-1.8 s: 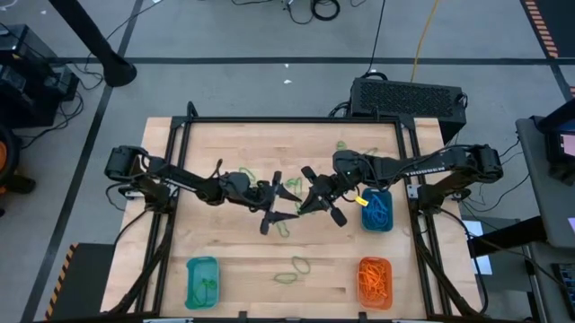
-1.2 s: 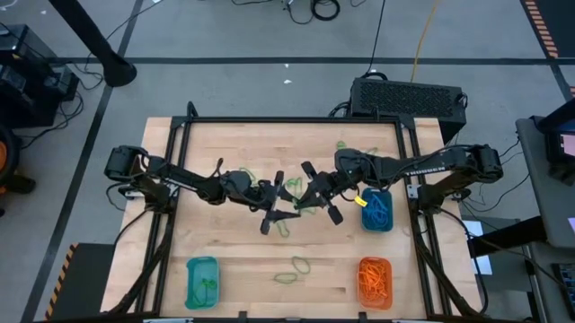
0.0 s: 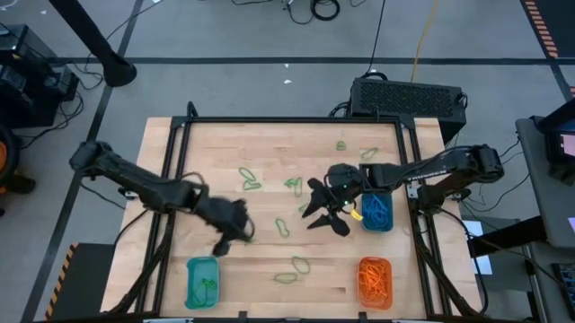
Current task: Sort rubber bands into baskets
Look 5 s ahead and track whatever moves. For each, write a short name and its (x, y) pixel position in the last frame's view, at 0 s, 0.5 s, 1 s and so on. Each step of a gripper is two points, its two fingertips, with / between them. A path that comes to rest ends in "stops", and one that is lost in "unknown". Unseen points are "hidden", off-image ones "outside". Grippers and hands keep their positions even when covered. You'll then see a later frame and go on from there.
green rubber band: (249, 240) hidden hidden hidden (206, 283) stops
robot's left gripper: (251, 241)/(251, 241) (208, 271)/(208, 271) (199, 278)/(199, 280) (204, 272)/(202, 280) (236, 207)/(236, 216) (257, 183)/(256, 191) (258, 184)/(257, 191) (253, 189)/(253, 189) (242, 223)/(242, 223) (204, 276)/(204, 277) (205, 281)/(204, 282)
robot's right gripper: (307, 227)/(303, 218) (301, 240)/(296, 231) (301, 241)/(295, 231) (301, 240)/(295, 231) (300, 239)/(294, 229) (301, 239)/(295, 229) (301, 239)/(295, 229) (299, 236)/(294, 226) stops

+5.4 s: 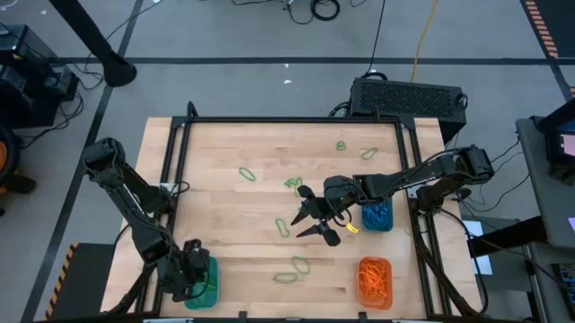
robot's left gripper: (203, 278)/(203, 282) (216, 277)/(213, 282) (263, 253)/(261, 259) (277, 263)/(275, 268) (287, 273)/(282, 285) (286, 273)/(283, 284) (281, 280)/(281, 281) (257, 279)/(257, 279) (203, 275)/(203, 275) stops
robot's right gripper: (296, 236)/(291, 225) (296, 236)/(291, 225) (300, 237)/(295, 227) (297, 232)/(293, 221) (298, 237)/(295, 227) (304, 251)/(299, 241) (301, 245)/(297, 234) stops

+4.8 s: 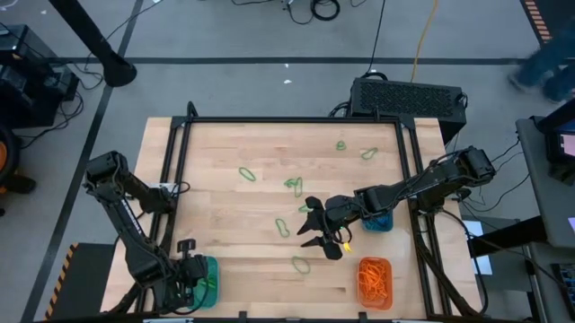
robot's left gripper: (203, 271)/(203, 276) (204, 271)/(204, 277) (231, 247)/(232, 252) (275, 204)/(275, 209) (289, 176)/(289, 180) (289, 183)/(289, 187) (290, 185)/(290, 185) (268, 225)/(268, 225) (221, 278)/(221, 278) (207, 274)/(207, 274) (207, 270)/(207, 277)
robot's right gripper: (301, 246)/(297, 235) (301, 246)/(297, 235) (302, 246)/(299, 235) (312, 234)/(311, 224) (319, 233)/(318, 223) (318, 233)/(317, 223) (317, 233)/(316, 223) (317, 234)/(316, 223) (314, 234)/(313, 224) stops

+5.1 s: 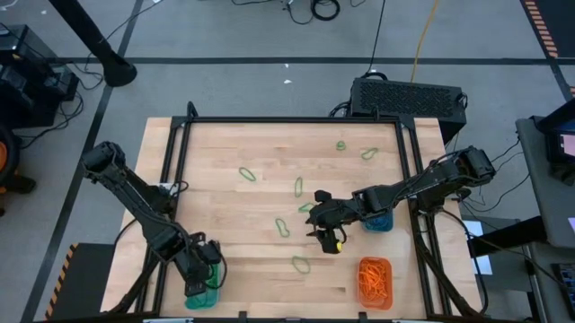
green rubber band: (341, 145) hidden hidden hidden hidden hidden hidden (297, 209) (294, 220) (291, 231) (289, 229)
robot's left gripper: (208, 268)/(208, 276) (238, 234)/(238, 243) (269, 207)/(269, 215) (277, 198)/(276, 207) (278, 200)/(278, 209) (277, 204)/(276, 212) (279, 205)/(278, 214) (286, 213)/(285, 221) (293, 226)/(291, 234) stops
robot's right gripper: (307, 235)/(306, 224) (311, 220)/(311, 209) (339, 179)/(343, 171) (342, 146)/(348, 141) (339, 147)/(346, 144) (343, 149)/(343, 149) (326, 159)/(326, 159) (296, 208)/(296, 208) (293, 235)/(293, 235) (291, 233)/(291, 233) (288, 227)/(288, 227)

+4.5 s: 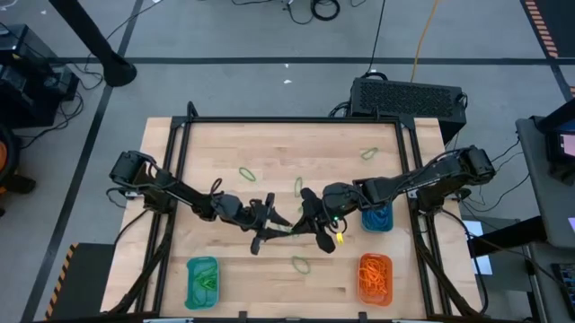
green rubber band: (291, 231) (289, 229) (288, 227) (286, 225) (285, 224) hidden hidden hidden hidden (208, 276) (208, 276)
robot's left gripper: (293, 227)/(291, 235) (293, 227)/(291, 235) (293, 226)/(291, 234) (293, 228)/(291, 232) (290, 230)/(290, 230) (244, 257)/(244, 257) (207, 272)/(207, 272) (202, 268)/(202, 273) (216, 282)/(215, 289) (263, 235)/(262, 244) (278, 218)/(278, 225)
robot's right gripper: (291, 233)/(291, 233) (288, 227)/(288, 227) (287, 226)/(287, 226) (286, 227)/(286, 227) (287, 227)/(286, 220) (295, 234)/(293, 223) stops

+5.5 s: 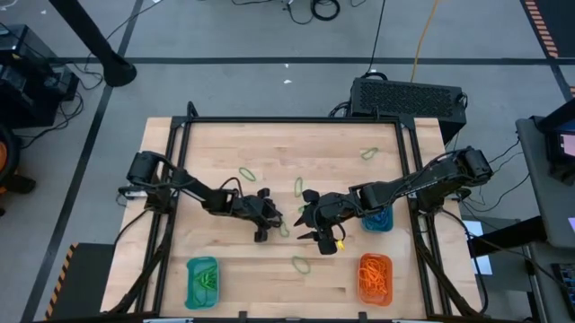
green rubber band: (282, 228) (283, 229) (266, 249) (227, 271) (206, 277) stops
robot's left gripper: (282, 216)/(282, 224) (281, 223)/(280, 223) (269, 243)/(269, 243) (227, 265)/(227, 265) (205, 270)/(204, 270) (202, 267)/(202, 269) (211, 271)/(211, 275) (243, 216)/(244, 219) (265, 194)/(265, 197) (289, 189)/(289, 193) (298, 195)/(297, 199)
robot's right gripper: (297, 237)/(294, 226) (297, 237)/(294, 226) (298, 238)/(296, 227) (298, 238)/(296, 227) (297, 238)/(295, 227) (295, 238)/(293, 227) (295, 238)/(293, 226) (295, 238)/(292, 226) (305, 235)/(303, 224) (314, 225)/(313, 215) (316, 225)/(316, 215)

